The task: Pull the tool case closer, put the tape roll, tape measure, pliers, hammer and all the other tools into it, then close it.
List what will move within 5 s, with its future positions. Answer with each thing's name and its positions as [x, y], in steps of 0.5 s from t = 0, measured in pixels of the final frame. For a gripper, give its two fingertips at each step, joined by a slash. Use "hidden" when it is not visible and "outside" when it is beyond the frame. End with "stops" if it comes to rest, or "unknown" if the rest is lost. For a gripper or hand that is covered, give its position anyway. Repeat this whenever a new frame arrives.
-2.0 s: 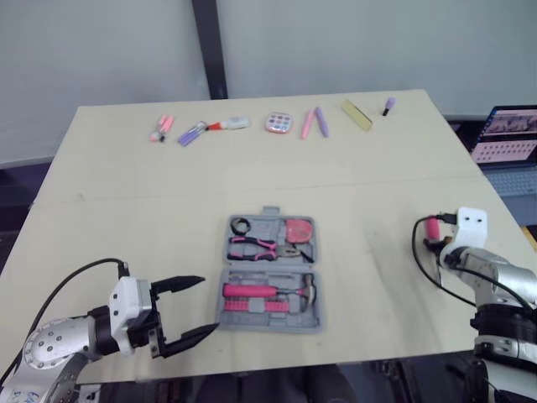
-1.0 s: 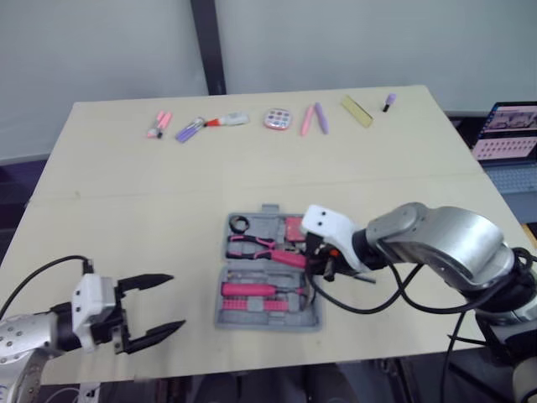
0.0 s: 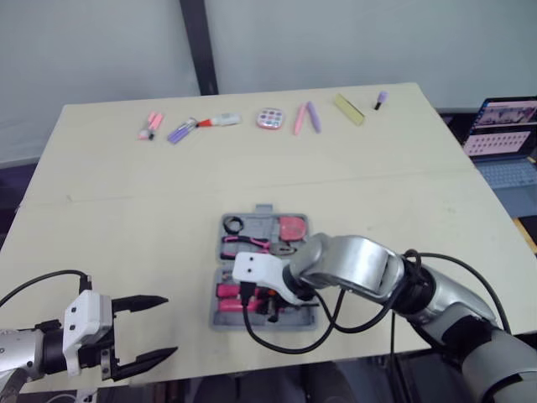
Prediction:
pink-handled screwdriver: [263, 306] [256, 315] [254, 318] [254, 316] [255, 316] stops
left gripper: [169, 300]/[178, 348] [164, 305]/[174, 354] [162, 308]/[172, 358] [163, 304]/[173, 354] [161, 302]/[172, 350] [162, 301]/[172, 349] [163, 302]/[174, 351] [164, 303]/[175, 351] [163, 303]/[174, 350] [162, 301]/[173, 348] [164, 296]/[177, 340]
right gripper: [264, 301]/[263, 311] [257, 310]/[256, 320] [255, 312]/[254, 323] [242, 295]/[239, 326] [238, 294]/[237, 312] [239, 301]/[239, 305] [242, 309]/[243, 312] [243, 311]/[244, 315] [245, 311]/[246, 315] [248, 311]/[248, 314] [268, 299]/[268, 302]

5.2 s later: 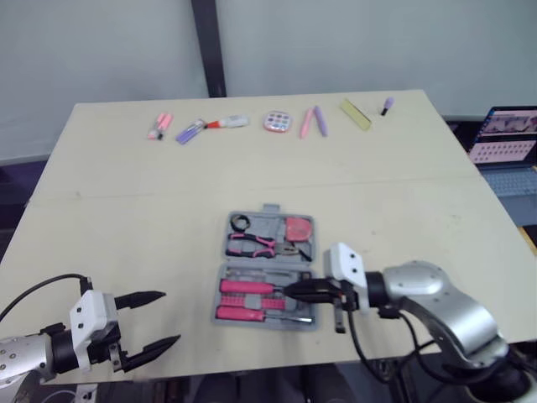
pink-handled screwdriver: [260, 316] [261, 316] [263, 315] [262, 315] [263, 315] [264, 314] [265, 315] [269, 324] [275, 342] [276, 348] [278, 354]
grey tool case: [268, 270] [268, 270] [272, 270] [271, 270] [272, 270] [274, 269] [274, 270] [275, 276] [277, 290] [278, 295] [279, 300]
black tape roll: [240, 222] [241, 222] [244, 222] [244, 222] [244, 222] [247, 222] [247, 222] [243, 229] [243, 241] [243, 245] [243, 250]
pink tape measure: [298, 229] [299, 229] [302, 229] [301, 229] [302, 229] [305, 229] [304, 230] [303, 234] [305, 244] [305, 247] [305, 251]
pink and black pliers: [261, 247] [262, 247] [265, 247] [265, 247] [265, 247] [268, 246] [268, 247] [267, 254] [268, 266] [268, 270] [268, 274]
pink-handled hammer: [267, 288] [268, 288] [270, 287] [270, 287] [270, 287] [273, 286] [273, 287] [274, 295] [278, 310] [279, 315] [280, 320]
clear tester screwdriver: [258, 274] [259, 274] [262, 273] [261, 273] [262, 273] [264, 272] [264, 273] [265, 282] [267, 295] [268, 300] [268, 305]
left gripper: [166, 293]/[181, 335] [165, 291]/[183, 328] [183, 268]/[197, 290] [211, 264]/[211, 267] [225, 260]/[224, 265] [233, 256]/[231, 259] [234, 257]/[232, 261] [234, 267]/[233, 271] [236, 282]/[234, 285] [236, 287]/[234, 291] [236, 293]/[234, 296]
right gripper: [283, 289]/[284, 292] [346, 297]/[341, 337] [356, 282]/[351, 303] [345, 266]/[346, 270] [335, 260]/[335, 263] [325, 263]/[326, 266] [315, 266]/[316, 269] [315, 270]/[317, 272] [321, 281]/[322, 284] [321, 285]/[323, 288] [321, 289]/[323, 292]

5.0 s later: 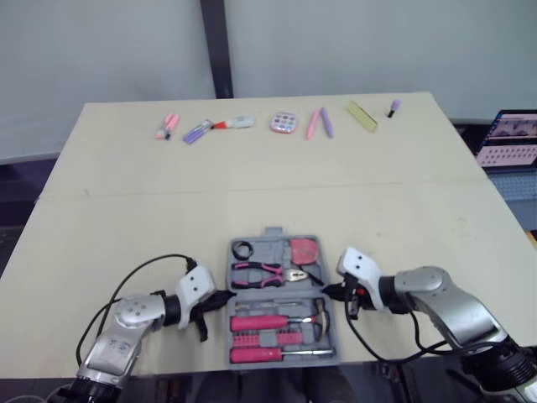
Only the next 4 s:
grey tool case: [279, 301] [279, 301] [279, 301] [279, 301] [279, 301] [279, 300] [279, 299] [277, 306] [282, 326]
black tape roll: [243, 250] [243, 250] [243, 250] [243, 250] [243, 250] [241, 249] [239, 246] [234, 263] hidden
pink tape measure: [305, 251] [305, 251] [305, 251] [305, 251] [305, 251] [305, 250] [305, 247] [310, 264] hidden
left gripper: [236, 293]/[234, 296] [215, 291]/[216, 294] [236, 320]/[236, 323] [255, 332]/[255, 336] [260, 331]/[260, 334] [260, 331]/[260, 334] [259, 331]/[259, 334] [243, 319]/[243, 323] [186, 319]/[187, 323]
right gripper: [321, 290]/[323, 292] [339, 275]/[340, 277] [335, 258]/[336, 261] [329, 244]/[327, 250] [324, 244]/[316, 246] [316, 245]/[307, 243] [309, 242]/[300, 239] [318, 248]/[309, 264] [335, 298]/[332, 327]

